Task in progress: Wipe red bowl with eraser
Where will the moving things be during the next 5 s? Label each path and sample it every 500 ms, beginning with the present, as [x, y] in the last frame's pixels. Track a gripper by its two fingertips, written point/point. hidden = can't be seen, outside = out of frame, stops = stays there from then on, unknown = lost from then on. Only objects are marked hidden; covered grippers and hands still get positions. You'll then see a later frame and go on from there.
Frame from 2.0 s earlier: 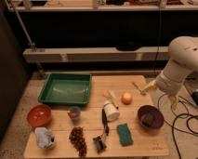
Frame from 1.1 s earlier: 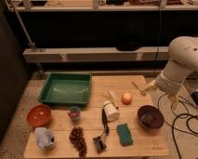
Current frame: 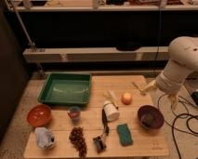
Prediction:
black eraser: [148, 120] [148, 120] [148, 120] [148, 120] [148, 120] [148, 119] [143, 115] [138, 111] [137, 107] [137, 106] [136, 105]
purple bowl: [150, 118] [150, 118] [150, 118] [150, 118] [150, 118] [151, 118] [145, 113] [141, 109] [139, 105] [138, 104] [138, 103]
robot's right gripper: [169, 109]/[142, 96] [169, 109]/[142, 96] [166, 113]/[140, 100] [159, 121]/[136, 109] [158, 125]/[136, 112] [164, 124]/[144, 109] [156, 118]/[138, 106] [152, 114]/[135, 102] [150, 109]/[132, 99] [150, 107]/[132, 96] [148, 105]/[130, 95]

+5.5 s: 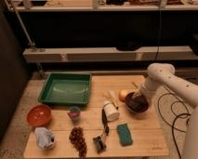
black eraser: [136, 104] [133, 103] [131, 102] [129, 102] [129, 102] [129, 102] [129, 100] [130, 97] [113, 99] [96, 101] [85, 103]
purple bowl: [137, 103] [134, 102] [132, 101] [130, 101] stops
peach: [124, 96] [122, 94] [121, 93] [119, 92] stops
robot's right gripper: [145, 105]/[132, 97] [144, 105]/[131, 97] [143, 104]/[129, 96] [136, 104]/[122, 97] [133, 106]/[120, 99] [133, 106]/[121, 100] [127, 104]/[125, 103] [128, 98]/[126, 98] [116, 91]/[115, 91] [95, 97]/[94, 97] [81, 104]/[80, 104]

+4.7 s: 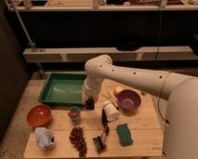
black eraser: [90, 102] [83, 104] [80, 105] [80, 105] [80, 105] [80, 105] [75, 103] [54, 102] [32, 105] [25, 111] [32, 108]
robot's right gripper: [88, 102]/[87, 102] [81, 104]/[80, 105] [81, 107]/[80, 107] [80, 107]/[79, 108] [80, 107]/[79, 108] [80, 107]/[79, 108] [77, 105]/[76, 106] [54, 103]/[53, 103] [31, 106]/[29, 107] [22, 113]/[21, 114] [33, 110]/[32, 111]

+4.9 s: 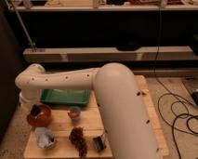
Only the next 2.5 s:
black eraser: [30, 109] [37, 108] [41, 112] [44, 116] [36, 109] [37, 109]
robot's right gripper: [30, 110]/[29, 111] [37, 109]/[36, 110] [41, 113]/[40, 114] [44, 117]/[43, 118] [36, 110]/[35, 111] [37, 109]/[36, 110]

